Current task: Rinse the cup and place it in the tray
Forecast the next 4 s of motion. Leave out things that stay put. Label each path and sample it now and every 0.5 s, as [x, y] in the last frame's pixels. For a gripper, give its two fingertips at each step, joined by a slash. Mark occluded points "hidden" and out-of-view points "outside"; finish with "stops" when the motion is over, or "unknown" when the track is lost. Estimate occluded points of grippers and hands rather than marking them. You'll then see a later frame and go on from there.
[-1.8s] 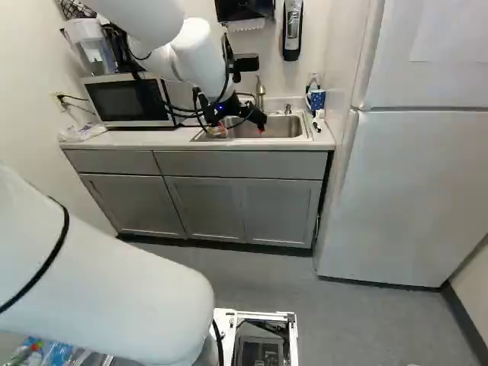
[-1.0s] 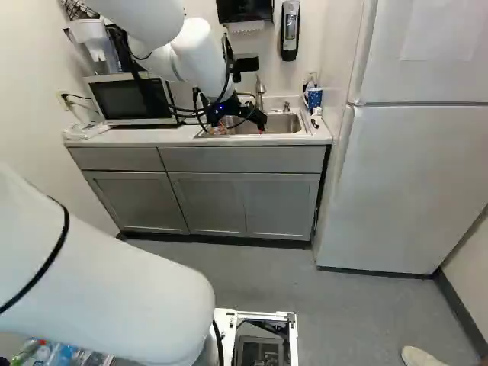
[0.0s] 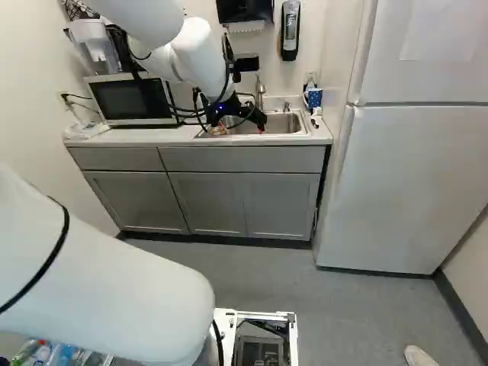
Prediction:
black robot gripper: [219, 127]/[261, 132] [220, 131]/[260, 135] [221, 136]/[259, 138] [219, 144]/[257, 145] [217, 152]/[254, 153] [215, 160]/[251, 161] [211, 167]/[247, 169] [209, 171]/[244, 173] [208, 173]/[242, 175]

